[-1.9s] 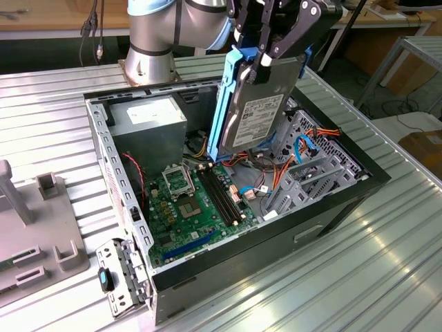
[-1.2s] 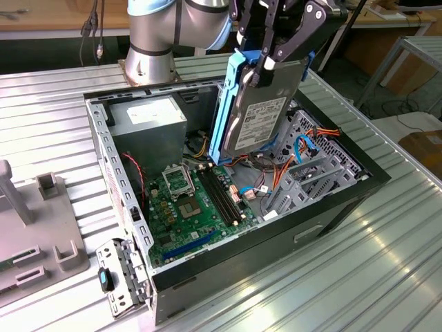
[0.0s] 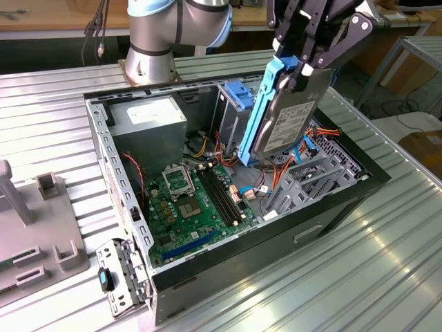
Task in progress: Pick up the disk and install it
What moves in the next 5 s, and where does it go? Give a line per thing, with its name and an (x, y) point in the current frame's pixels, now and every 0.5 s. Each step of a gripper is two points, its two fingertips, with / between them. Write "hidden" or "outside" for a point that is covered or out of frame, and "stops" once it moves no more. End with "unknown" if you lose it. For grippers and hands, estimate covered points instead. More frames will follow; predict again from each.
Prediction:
hard disk in blue caddy: (286, 112) (292, 118) (298, 121) (305, 121) (314, 120) (322, 121) (329, 122) (331, 124) (334, 126) (337, 128) (336, 132)
gripper: (280, 74)/(294, 87) (290, 83)/(305, 97) (295, 85)/(310, 98) (301, 85)/(316, 98) (312, 83)/(328, 96) (323, 82)/(339, 95) (331, 87)/(347, 100) (337, 88)/(353, 101) (345, 92)/(360, 104) (345, 94)/(360, 106) (342, 99)/(356, 111)

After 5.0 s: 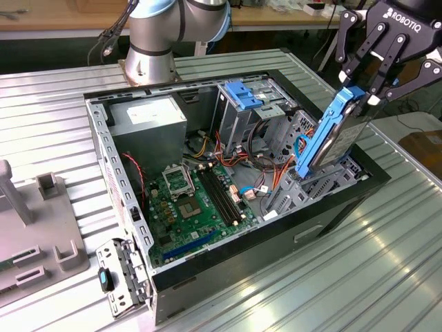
hard disk in blue caddy: (336, 132) (334, 134) (331, 136) (330, 137) (329, 138) (328, 138) (327, 140) (322, 147) (315, 156) (312, 161) (309, 167)
gripper: (342, 99)/(356, 111) (340, 100)/(354, 112) (337, 102)/(351, 114) (336, 105)/(349, 117) (335, 105)/(349, 117) (334, 106)/(348, 118) (331, 111)/(344, 123) (328, 116)/(340, 128) (318, 133)/(329, 144) (314, 139)/(325, 150) (311, 145)/(321, 157)

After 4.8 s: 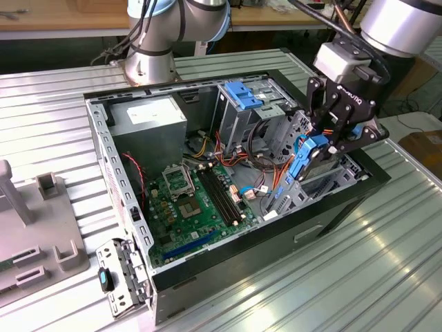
hard disk in blue caddy: (310, 165) (308, 170) (305, 175) (302, 180) (300, 185) stops
gripper: (312, 142)/(323, 154) (309, 148)/(319, 160) (308, 150)/(318, 161) (307, 149)/(319, 161) (306, 146)/(322, 163) (315, 143)/(330, 160) (315, 143)/(331, 160) (315, 143)/(331, 160) (316, 143)/(332, 159) (321, 141)/(337, 157) (325, 140)/(342, 155)

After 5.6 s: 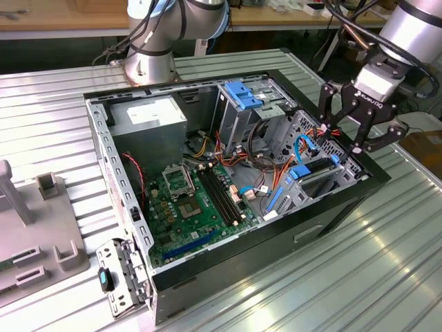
gripper: (325, 141)/(344, 154) (324, 142)/(345, 154) (324, 142)/(346, 153) (325, 143)/(347, 152) (327, 142)/(349, 151) (330, 142)/(352, 149) (334, 138)/(355, 145) (335, 134)/(356, 140) (336, 130)/(357, 137) (336, 130)/(357, 137) (339, 132)/(352, 136)

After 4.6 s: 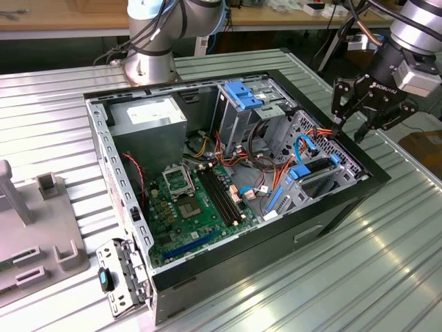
gripper: (337, 131)/(356, 137) (339, 132)/(352, 136) (338, 133)/(351, 137) (339, 133)/(351, 136) (340, 134)/(349, 136) (343, 134)/(346, 135) (342, 134)/(346, 135) (343, 133)/(347, 134) (345, 131)/(348, 132) (344, 131)/(347, 132) (334, 134)/(338, 136)

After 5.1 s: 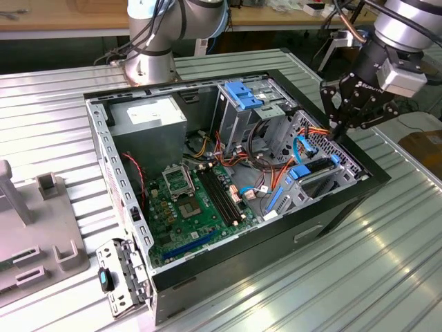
black power connector with orange wires: (331, 133) (331, 134) (328, 136) (324, 138) (323, 139) (323, 140) (323, 140) (322, 141) (322, 143) stops
gripper: (333, 135)/(336, 136) (332, 136)/(336, 137) (331, 138)/(335, 139) (325, 140)/(328, 142) (324, 141)/(327, 143) (324, 142)/(327, 144) (323, 142)/(326, 144) (322, 143)/(325, 145) (322, 145)/(325, 148) (321, 147)/(323, 150) (323, 150)/(325, 153)

